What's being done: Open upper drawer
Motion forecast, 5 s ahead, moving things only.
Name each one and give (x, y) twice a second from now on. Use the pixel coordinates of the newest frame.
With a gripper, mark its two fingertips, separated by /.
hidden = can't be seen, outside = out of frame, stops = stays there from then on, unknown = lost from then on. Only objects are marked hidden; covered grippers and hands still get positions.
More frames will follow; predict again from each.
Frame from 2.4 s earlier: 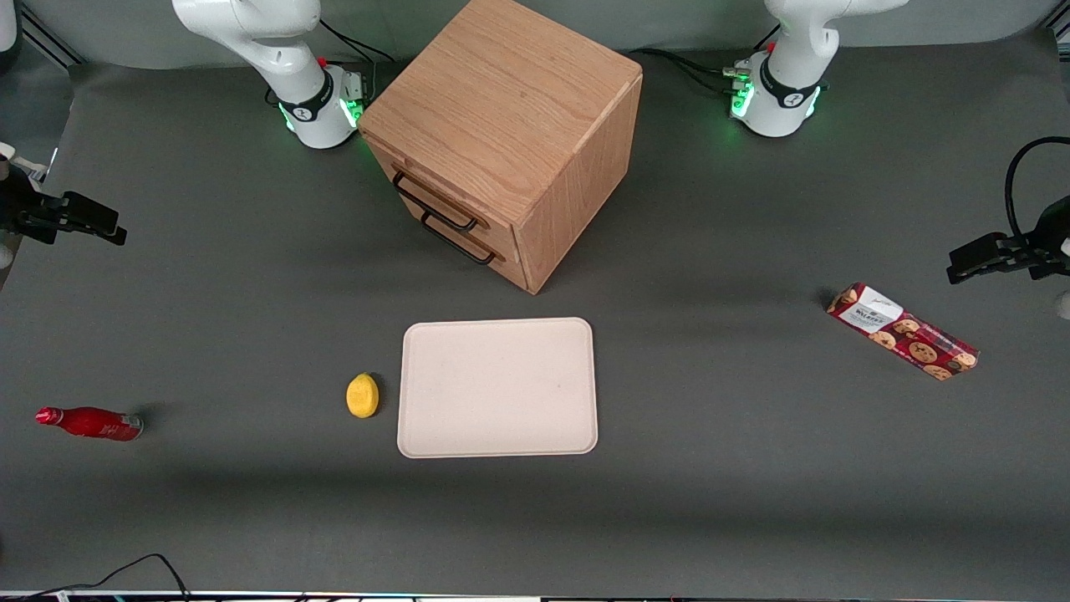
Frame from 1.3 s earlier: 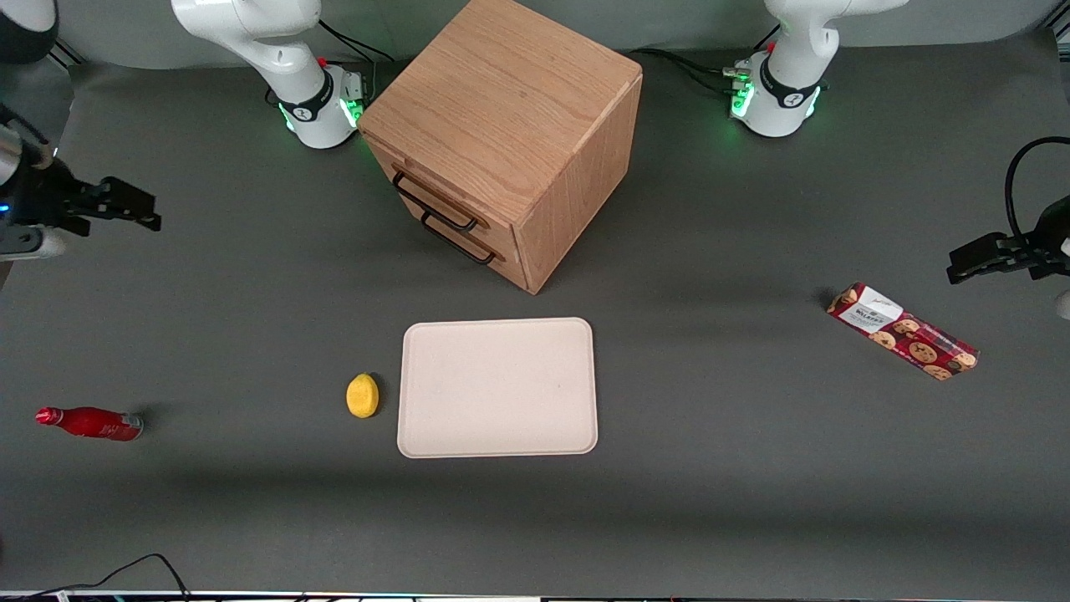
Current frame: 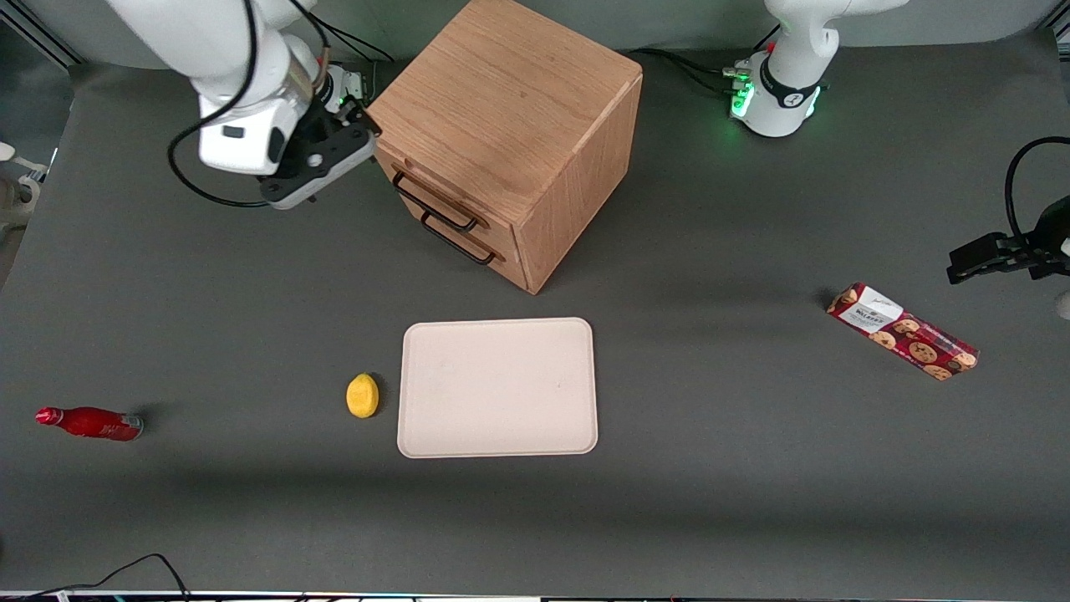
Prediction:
wooden upper drawer with black handle: (487, 149) (487, 149) (487, 149) (487, 149) (487, 149) (487, 149) (487, 149) (483, 153) (478, 159) (468, 171) (456, 186)
gripper: (313, 195)/(368, 159) (349, 191)/(401, 152) (364, 211)/(407, 167) (378, 236)/(418, 195) (390, 239)/(426, 199) (395, 235)/(428, 196) (402, 244)/(433, 202) (409, 253)/(435, 210) (401, 266)/(428, 223) (390, 281)/(416, 237) (378, 297)/(405, 253)

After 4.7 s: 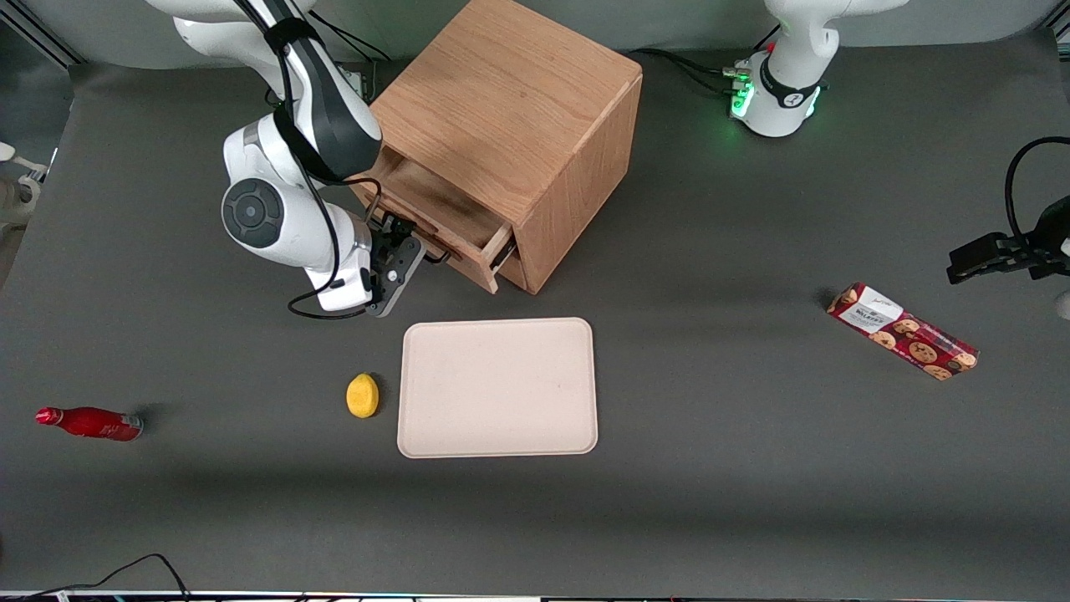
wooden upper drawer with black handle: (463, 177) (448, 194) (438, 207) (427, 220) (417, 232) (410, 240) (403, 248) (400, 251) stops
gripper: (386, 288)/(412, 245) (369, 306)/(395, 261) (356, 324)/(382, 279) (342, 342)/(367, 295) (333, 353)/(358, 306) (330, 359)/(354, 312) (316, 371)/(341, 323) (307, 377)/(332, 330) (305, 379)/(331, 332) (285, 375)/(312, 325) (228, 320)/(279, 288)

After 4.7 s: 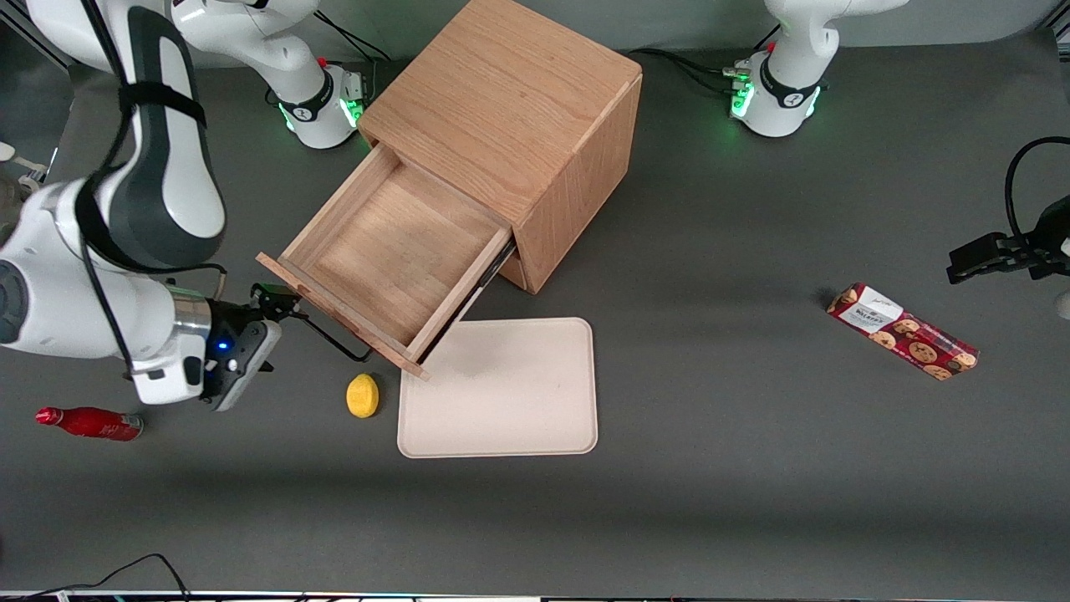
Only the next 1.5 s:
gripper: (268, 363)/(301, 316) (214, 295)/(272, 272) (146, 283)/(209, 272) (119, 233)/(184, 239)

